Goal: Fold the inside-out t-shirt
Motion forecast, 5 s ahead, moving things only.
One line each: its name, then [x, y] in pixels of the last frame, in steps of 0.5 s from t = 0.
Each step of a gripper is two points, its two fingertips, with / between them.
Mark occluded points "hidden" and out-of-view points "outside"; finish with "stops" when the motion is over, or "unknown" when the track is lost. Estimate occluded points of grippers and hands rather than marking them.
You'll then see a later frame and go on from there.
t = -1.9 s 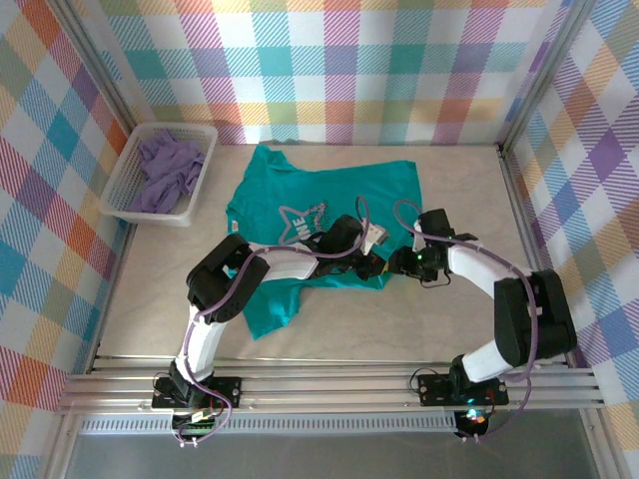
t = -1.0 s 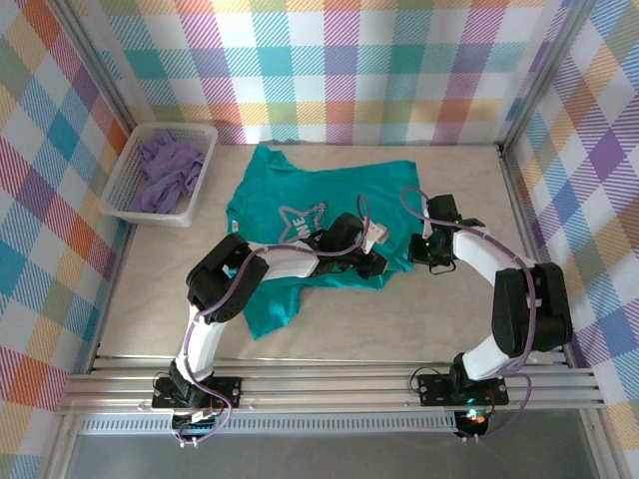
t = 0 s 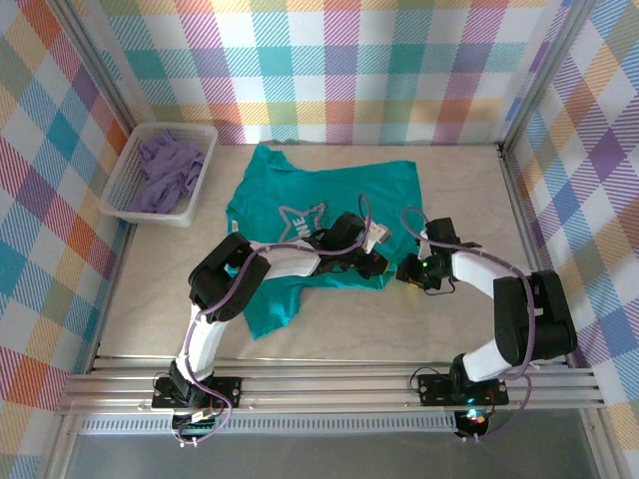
robot's left gripper: [387, 265]/[387, 265] [394, 260]/[394, 260] [392, 266]/[392, 266] [391, 268]/[391, 268] [391, 268]/[391, 268] [391, 268]/[391, 268] [390, 268]/[390, 268] [387, 261]/[387, 262] [356, 259]/[368, 264] [245, 300]/[265, 297] [247, 330]/[258, 328]
robot's right gripper: [399, 277]/[406, 280] [414, 249]/[415, 249] [422, 247]/[427, 247] [409, 254]/[420, 256] [400, 252]/[406, 254] [403, 248]/[403, 248] [415, 248]/[415, 248] [415, 253]/[415, 253] [433, 248]/[433, 248] [427, 246]/[427, 246] [426, 246]/[426, 246]

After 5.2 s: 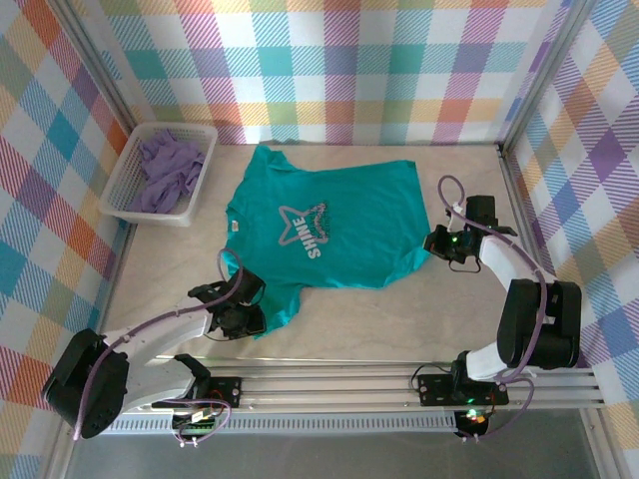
teal t-shirt: [316, 230] [317, 221] [317, 216] [319, 230] [333, 218] [307, 197] [332, 255] [347, 254] stops
robot's left gripper: [252, 329]/[260, 328] [251, 312]/[251, 312] [179, 178]/[179, 178] [179, 129]/[180, 129] [197, 130]/[197, 130] [122, 145]/[122, 145] [199, 116]/[200, 116] [256, 145]/[268, 144] [252, 193]/[268, 186] [270, 220]/[284, 214] [269, 204]/[284, 197]
robot's right gripper: [426, 246]/[426, 246] [428, 240]/[428, 240] [474, 168]/[474, 168] [492, 148]/[492, 148] [482, 143]/[482, 143] [525, 160]/[525, 160] [490, 136]/[490, 136] [434, 151]/[438, 152] [419, 186]/[431, 188] [401, 238]/[413, 243] [412, 213]/[424, 219]

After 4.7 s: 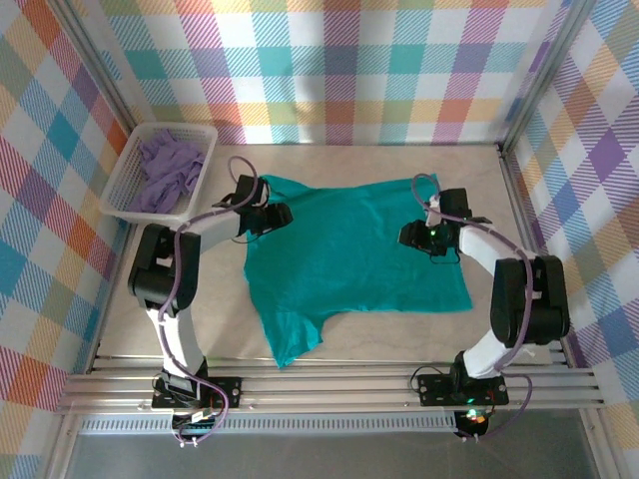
teal t-shirt: [348, 254] [348, 254] [346, 247] [343, 239] [341, 235] stops
robot's left gripper: [272, 223]/[287, 217] [269, 201]/[283, 194] [274, 190]/[287, 183] [264, 188]/[279, 179] [269, 218]/[286, 209] [268, 247]/[286, 240] [263, 250]/[282, 243] [245, 297]/[266, 291] [256, 320]/[271, 318] [254, 329]/[267, 328] [256, 329]/[256, 329]
robot's right gripper: [403, 239]/[415, 243] [412, 199]/[423, 207] [409, 190]/[417, 199] [408, 184]/[417, 193] [442, 254]/[457, 264] [448, 279]/[460, 289] [445, 290]/[454, 298] [447, 286]/[447, 286] [446, 280]/[446, 280] stops

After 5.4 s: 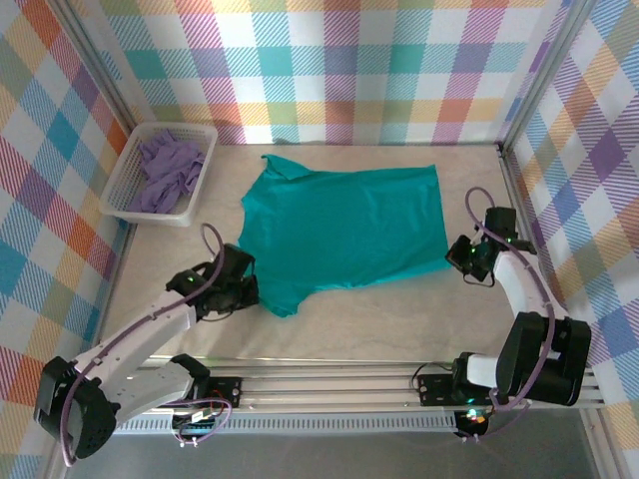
teal t-shirt: [338, 230] [341, 217] [341, 213] [341, 212] [341, 213] [341, 225] [340, 245] stops
robot's left gripper: [249, 295]/[249, 295] [247, 242]/[247, 242] [254, 212]/[254, 212] [240, 216]/[254, 210] [268, 240]/[281, 234] [262, 265]/[275, 259] [251, 276]/[263, 269] [248, 284]/[255, 279] stops
robot's right gripper: [451, 260]/[451, 260] [449, 231]/[449, 231] [444, 226]/[444, 226] [437, 213]/[449, 221] [419, 235]/[431, 241] [431, 263]/[443, 269] [346, 256]/[360, 251] [270, 263]/[283, 252] [302, 231]/[308, 229] [281, 254]/[294, 247] [276, 263]/[286, 256]

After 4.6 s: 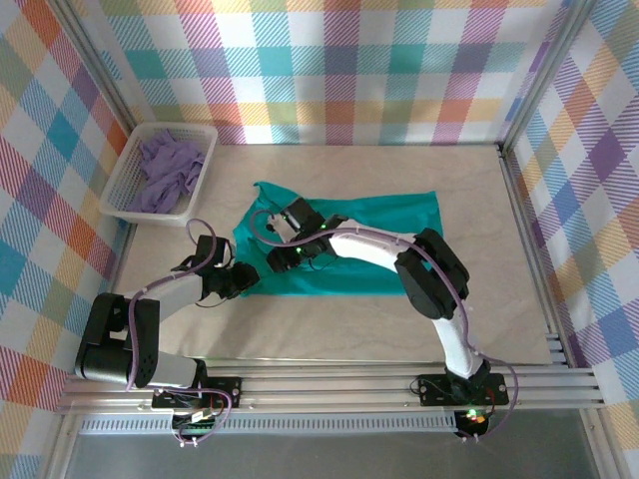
robot's left gripper: [248, 284]/[255, 279] [248, 284]/[255, 279] [248, 284]/[255, 279] [248, 284]/[255, 279] [248, 284]/[255, 279] [248, 284]/[255, 279] [248, 284]/[255, 279] [248, 284]/[255, 279] [248, 284]/[255, 279] [245, 271]/[256, 263] [265, 251]/[271, 246]
robot's right gripper: [274, 262]/[286, 254] [275, 263]/[285, 256] [275, 259]/[279, 256] [284, 254]/[284, 254] [275, 259]/[284, 252] [278, 261]/[283, 257] [285, 255]/[285, 255] [301, 238]/[301, 238] [320, 234]/[327, 232] [285, 248]/[293, 245] [294, 244]/[298, 244]

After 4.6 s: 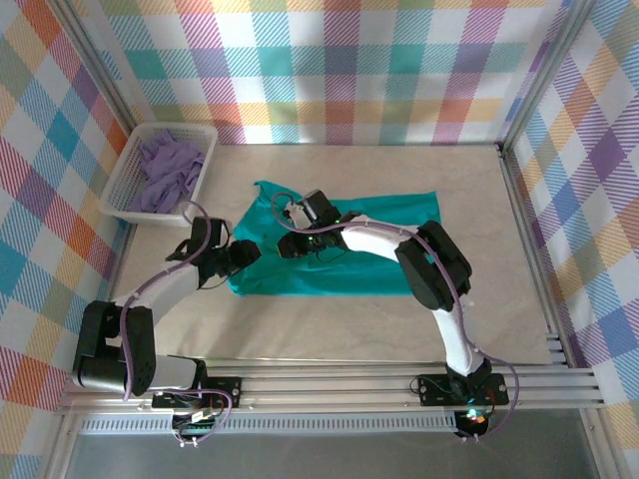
teal t-shirt: [339, 245] [339, 245] [338, 245] [337, 245] [337, 245] [338, 267] stops
robot's left gripper: [246, 260]/[256, 253] [265, 252]/[271, 248] [249, 248]/[258, 242] [246, 262]/[258, 254] [255, 274]/[267, 267] [251, 307]/[263, 300] [239, 220]/[253, 210] [245, 213]/[260, 204] [250, 211]/[264, 203] [254, 205]/[261, 201] [259, 199]/[260, 199]
robot's right gripper: [281, 250]/[288, 248] [298, 242]/[301, 242] [302, 239]/[306, 239] [361, 247]/[374, 247] [404, 268]/[418, 274] [413, 296]/[426, 303] [428, 217]/[443, 226] [429, 211]/[437, 215] [431, 212]/[433, 213] [430, 212]/[431, 213] [430, 206]/[430, 206]

